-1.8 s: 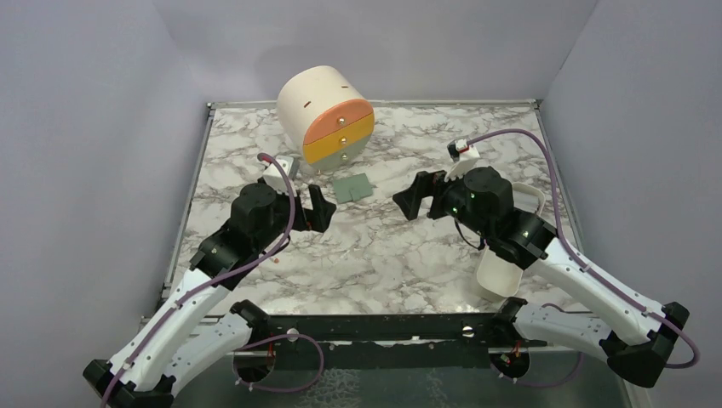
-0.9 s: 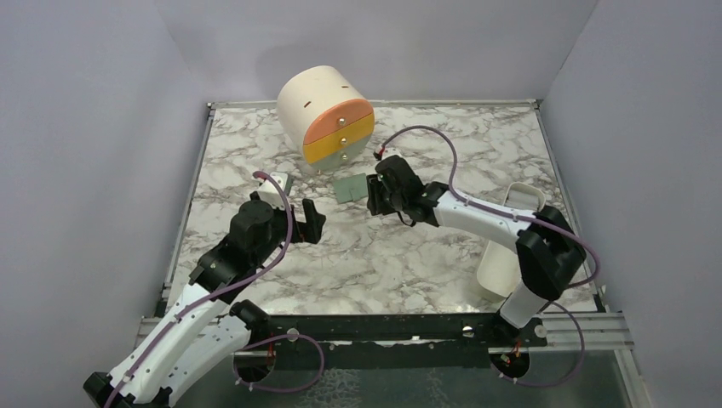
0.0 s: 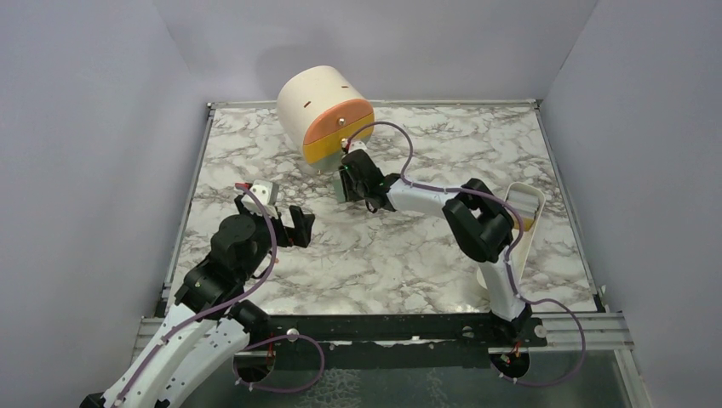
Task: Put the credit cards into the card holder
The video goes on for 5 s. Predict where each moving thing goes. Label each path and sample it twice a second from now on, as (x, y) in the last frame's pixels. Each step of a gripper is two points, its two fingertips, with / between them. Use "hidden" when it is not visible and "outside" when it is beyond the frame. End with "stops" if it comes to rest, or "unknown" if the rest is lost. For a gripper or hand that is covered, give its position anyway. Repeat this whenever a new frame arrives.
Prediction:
green card holder: (354, 189) (363, 201) (371, 207) (376, 212) (380, 215) (382, 219) (383, 221) (383, 222) (380, 228) (374, 242) (370, 247)
robot's left gripper: (277, 207)/(312, 214) (278, 208)/(312, 214) (277, 207)/(312, 213) (277, 207)/(312, 213) (278, 208)/(313, 214) (279, 208)/(313, 214) (279, 208)/(314, 214) (283, 210)/(316, 216) (313, 236)/(337, 236) (326, 239)/(346, 237) (331, 248)/(349, 246)
robot's right gripper: (345, 192)/(353, 189) (360, 203)/(367, 200) (375, 219)/(383, 214) (371, 213)/(382, 208) (375, 217)/(387, 212) (379, 222)/(391, 216) (383, 221)/(394, 215) (386, 225)/(393, 222) (385, 226)/(386, 225) (370, 231)/(370, 229) (369, 232)/(369, 230)

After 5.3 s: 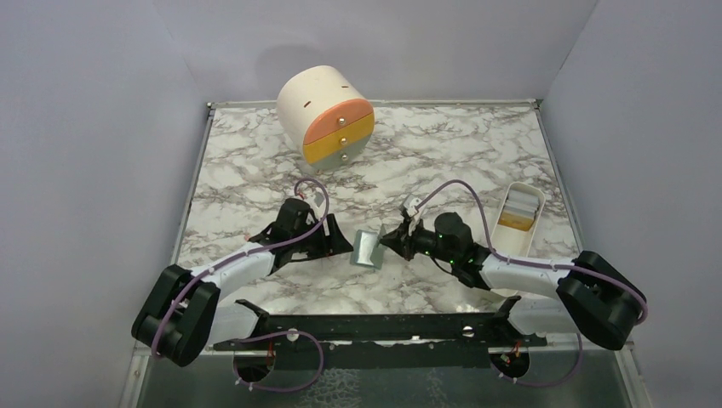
robot's left gripper: (336, 251)/(352, 248) (342, 252)/(356, 248) (347, 250)/(361, 246) (352, 245)/(353, 244) (336, 245)/(337, 245) (334, 247)/(335, 247) (338, 246)/(341, 246) (342, 244)/(342, 244) (339, 245)/(339, 245) stops
robot's right gripper: (381, 239)/(382, 238) (394, 241)/(396, 240) (404, 249)/(405, 249) (401, 251)/(403, 251) (385, 237)/(395, 236) (358, 235)/(367, 235) (357, 243)/(364, 242) (358, 242)/(362, 242) (361, 239)/(370, 238) (359, 234)/(368, 233) (357, 247)/(364, 245)

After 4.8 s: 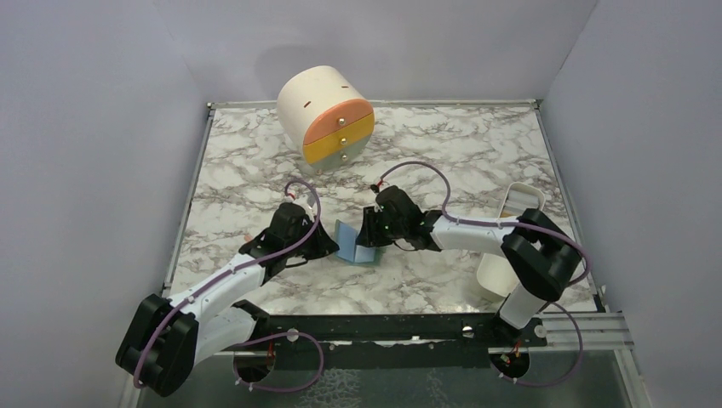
white oblong tray: (510, 240) (510, 240) (510, 240) (510, 240) (510, 241) (510, 242) (505, 242) (489, 233) (477, 230) stops
robot's right gripper: (357, 242)/(364, 241) (355, 246)/(362, 244) (359, 245)/(368, 241) (408, 214)/(437, 211) (460, 211)/(492, 219) (481, 214)/(512, 231) (463, 214)/(488, 230) (449, 208)/(470, 223) (444, 202)/(465, 214) (457, 192)/(486, 192) (477, 202)/(503, 189)

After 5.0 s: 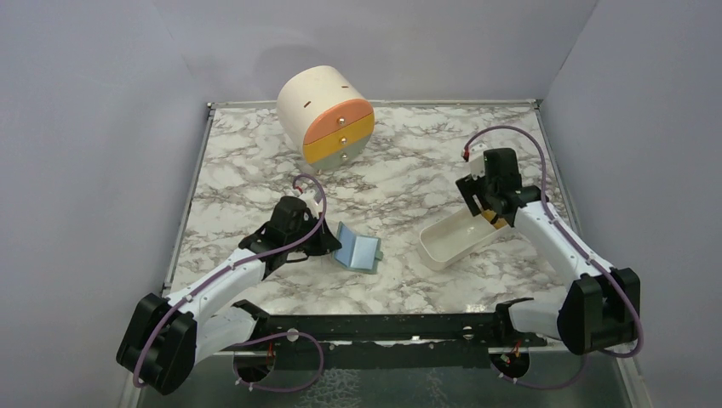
gold credit card: (493, 215) (493, 215) (495, 214) hidden (500, 206) (484, 193) (442, 197) (387, 235) (374, 251) (375, 252) (366, 249)
robot's left gripper: (340, 245)/(340, 245) (341, 246)/(341, 246) (342, 246)/(342, 246) (342, 245)/(342, 245) (343, 246)/(343, 246) (346, 248)/(346, 248) (345, 249)/(345, 249) (341, 252)/(341, 252) (333, 258)/(337, 257) stops
robot's right gripper: (476, 202)/(503, 188) (491, 215)/(513, 201) (501, 212)/(513, 203) (506, 207)/(509, 205) (507, 197)/(508, 196) (498, 185)/(499, 184) (447, 187)/(448, 187) (390, 233)/(391, 233) (376, 246)/(378, 246) (379, 247)/(380, 247) (370, 244)/(371, 244)

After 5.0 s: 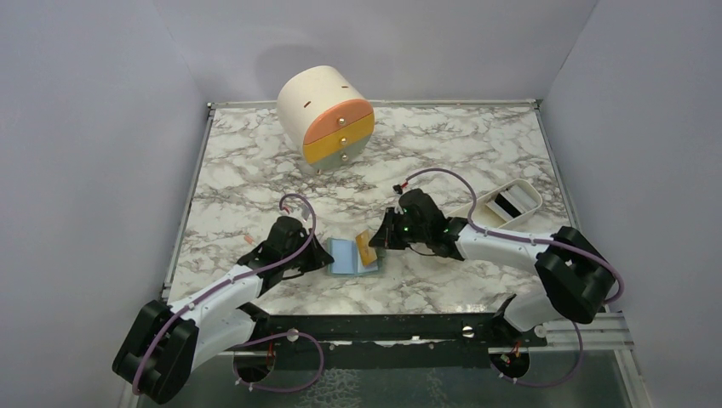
gold credit card: (365, 249) (362, 251) (361, 255) (359, 254) (358, 257) (357, 257) (355, 258) stops
robot's right gripper: (370, 244)/(371, 244) (366, 247)/(367, 247) (366, 251)/(367, 252) (362, 250)/(363, 251) (363, 255)/(364, 255) (362, 253)/(363, 254) (358, 254)/(363, 255) (357, 255)/(359, 255) (358, 253)/(364, 254) (358, 254)/(364, 254) (353, 254)/(358, 254)

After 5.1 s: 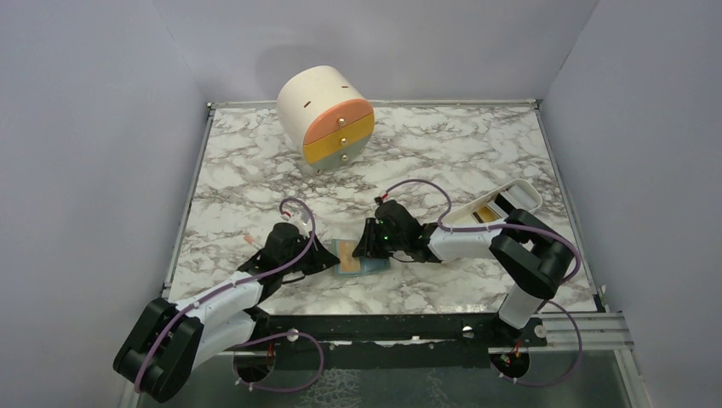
robot's right gripper: (353, 254)/(358, 255) (354, 255)/(361, 254) (367, 229)/(378, 226) (424, 191)/(437, 187) (482, 189)/(498, 185) (486, 212)/(503, 204) (495, 209)/(511, 201) (503, 202)/(514, 197) (505, 200)/(512, 196) (507, 198)/(511, 195) (507, 190)/(509, 190)

